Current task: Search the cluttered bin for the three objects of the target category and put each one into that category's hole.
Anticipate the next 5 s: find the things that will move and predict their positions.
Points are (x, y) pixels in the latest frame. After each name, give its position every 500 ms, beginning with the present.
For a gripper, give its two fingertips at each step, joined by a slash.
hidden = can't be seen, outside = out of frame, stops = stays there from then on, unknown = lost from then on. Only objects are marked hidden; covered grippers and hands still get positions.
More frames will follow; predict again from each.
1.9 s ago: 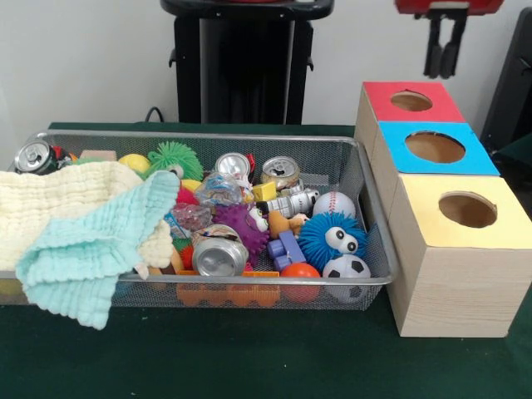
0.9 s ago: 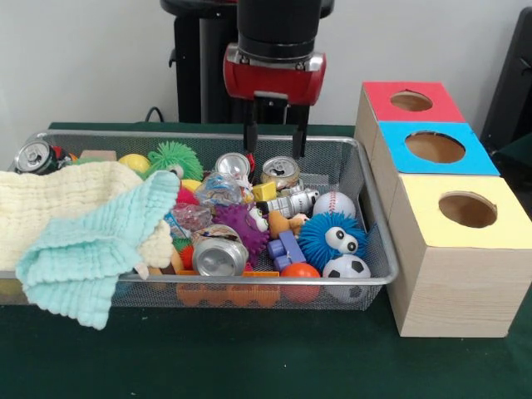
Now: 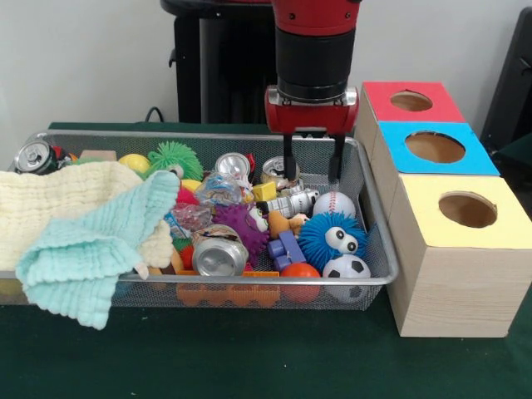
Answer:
gripper: (324, 179)/(292, 179) (326, 190)/(295, 191) (333, 200)/(303, 202) (347, 214)/(317, 217) (358, 217)/(329, 220) (308, 182)/(279, 183) (273, 173)/(244, 174) (277, 176)/(249, 177) (288, 178)/(261, 180) (293, 182)/(266, 185) (292, 182)/(266, 185)

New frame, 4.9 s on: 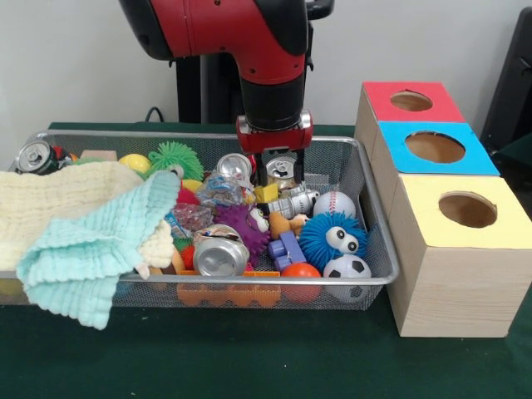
yellow toy banana: (199, 189) (199, 189) (199, 189) (199, 189) (199, 189) (199, 189) (199, 189) (199, 189) (200, 188) (204, 183) (209, 182)
clear and blue plastic wrapper: (219, 190) (219, 190) (219, 191) (210, 197) (208, 199) (205, 201) (202, 200) (199, 200) (205, 200) (214, 200) (214, 199)
gripper: (292, 182)/(266, 185) (288, 181)/(261, 184) (270, 183)/(243, 185) (257, 194)/(229, 196) (261, 202)/(234, 204) (258, 206)/(231, 208) (255, 204)/(227, 207) (253, 202)/(225, 205) (257, 203)/(229, 207) (246, 206)/(242, 206) (244, 206)/(244, 206)

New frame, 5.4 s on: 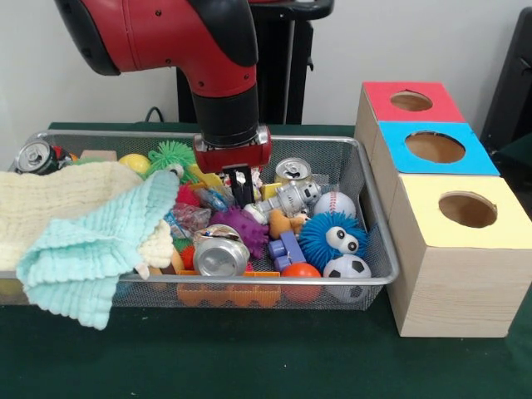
crushed gold can: (293, 175) (293, 175) (293, 175) (293, 175) (293, 175) (293, 175) (294, 175) (295, 175) (308, 175) stops
yellow toy banana: (209, 182) (212, 180) (215, 189) (215, 191) (215, 191) (215, 191) (218, 193) stops
clear and blue plastic wrapper: (213, 199) (204, 191) (195, 185) (191, 184) (190, 184) (190, 184) (196, 182) (198, 184) (194, 186) stops
gripper: (243, 205)/(243, 205) (230, 192)/(230, 192) (222, 174)/(222, 174) (231, 170)/(223, 171) (241, 170)/(213, 173) (241, 170)/(214, 173) (245, 170)/(218, 173) (263, 178)/(236, 182) (289, 192)/(263, 197) stops

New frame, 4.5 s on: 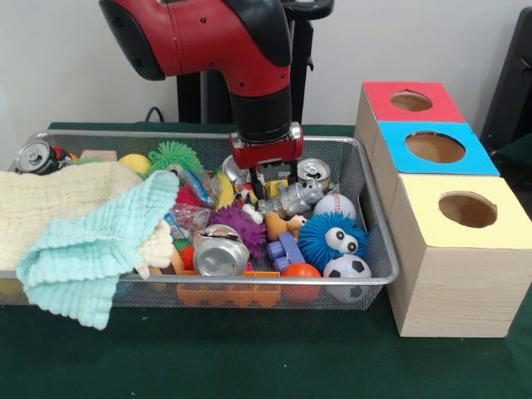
crumpled multicolored paper: (249, 190) (246, 184) (241, 176) (236, 170) (237, 170) (238, 174) (239, 175) (249, 168) (281, 157) (343, 138) (366, 124)
yellow toy banana: (224, 191) (222, 191) (218, 192) (215, 192) (216, 192) (217, 192) (217, 192) (226, 194) (240, 198) stops
clear and blue plastic wrapper: (194, 186) (193, 186) (191, 184) (191, 182) (191, 182) (192, 183) (192, 183) (202, 187) (210, 190) stops
gripper: (288, 195)/(263, 200) (288, 195)/(262, 200) (270, 183)/(245, 186) (244, 161)/(217, 163) (242, 160)/(216, 163) (236, 163)/(236, 163) (236, 163)/(236, 163) (244, 160)/(244, 160) (286, 149)/(286, 149) (345, 121)/(345, 121) (375, 106)/(375, 106)

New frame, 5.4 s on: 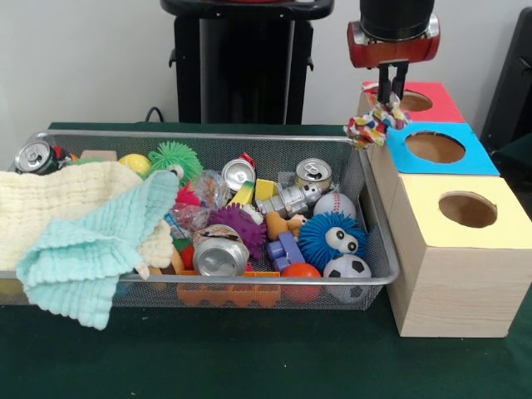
crumpled multicolored paper: (376, 121) (389, 112) (412, 109) (437, 115) (458, 127) (466, 144) (461, 157) (466, 176) (471, 202) (472, 211) (474, 210)
gripper: (388, 101)/(388, 101) (399, 92)/(399, 92) (419, 86)/(419, 86) (442, 89)/(442, 89) (463, 100)/(463, 100) (472, 121)/(472, 121) (463, 135)/(463, 135) (466, 150)/(466, 150) (480, 193)/(480, 193) (486, 210)/(486, 210) (488, 204)/(488, 204)

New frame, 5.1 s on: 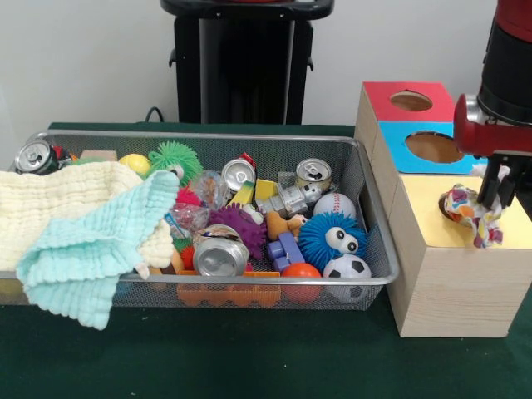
crumpled multicolored paper: (474, 210) (466, 192) (461, 185) (463, 195) (465, 203) (465, 203) (465, 203) (465, 203) (465, 205) (465, 207) hidden
gripper: (488, 205)/(488, 205) (475, 179)/(475, 179) (453, 153)/(453, 153) (465, 158)/(433, 155) (463, 157)/(426, 153) (466, 158)/(429, 155) (453, 159)/(433, 157) (444, 161)/(444, 161) (453, 171)/(453, 171) (469, 212)/(469, 212) (452, 245)/(452, 245)

